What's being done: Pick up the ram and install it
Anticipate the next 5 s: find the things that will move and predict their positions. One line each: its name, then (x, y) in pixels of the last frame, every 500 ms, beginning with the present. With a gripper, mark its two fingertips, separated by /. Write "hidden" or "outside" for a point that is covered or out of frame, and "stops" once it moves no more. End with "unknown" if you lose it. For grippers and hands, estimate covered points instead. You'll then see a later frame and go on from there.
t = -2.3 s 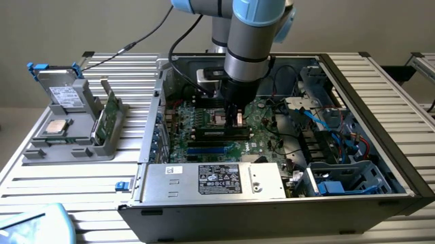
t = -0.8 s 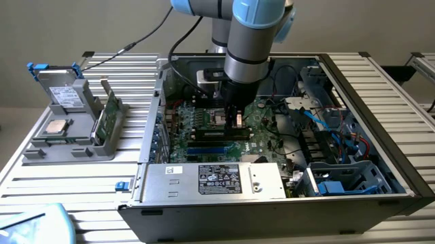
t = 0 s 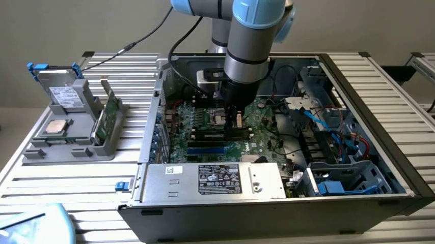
gripper: (228, 133)/(228, 134) (228, 130)/(229, 137) (227, 127)/(229, 136) (227, 121)/(229, 131) (227, 121)/(228, 130) (227, 125)/(228, 127) (227, 126)/(227, 126) (227, 126)/(227, 126) (227, 126)/(227, 126) (229, 126)/(229, 126) (234, 127)/(234, 128)

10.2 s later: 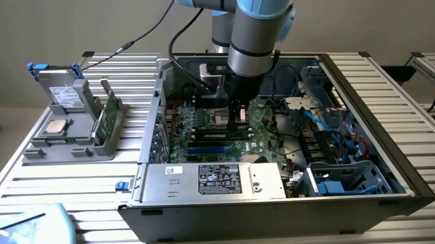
gripper: (232, 128)/(232, 129) (228, 128)/(228, 129) (224, 128)/(224, 129) (224, 129)/(224, 129) (223, 130)/(223, 130) (223, 131)/(223, 131) (224, 130)/(224, 130) (224, 126)/(224, 127) (227, 125)/(227, 125) stops

